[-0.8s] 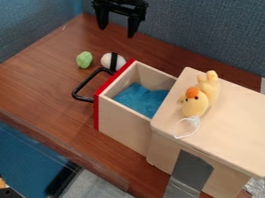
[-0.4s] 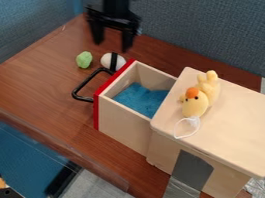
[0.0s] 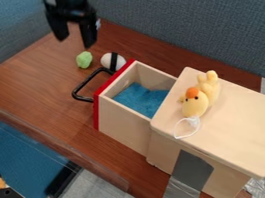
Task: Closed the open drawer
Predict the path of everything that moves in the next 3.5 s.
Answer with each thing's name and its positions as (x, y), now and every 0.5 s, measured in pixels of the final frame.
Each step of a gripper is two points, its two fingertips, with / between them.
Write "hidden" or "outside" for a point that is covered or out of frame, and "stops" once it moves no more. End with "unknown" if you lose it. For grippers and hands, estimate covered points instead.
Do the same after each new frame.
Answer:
wooden drawer with red front and black handle: (128, 105) (128, 105) (128, 105) (129, 104) (133, 105) (133, 105) (133, 105) (137, 108)
black robot gripper: (62, 40)/(88, 48) (60, 59)/(85, 67) (59, 73)/(82, 83) (60, 76)/(83, 87) (80, 79)/(103, 90) (80, 76)/(103, 90) (79, 81)/(98, 93) (86, 88)/(96, 93)

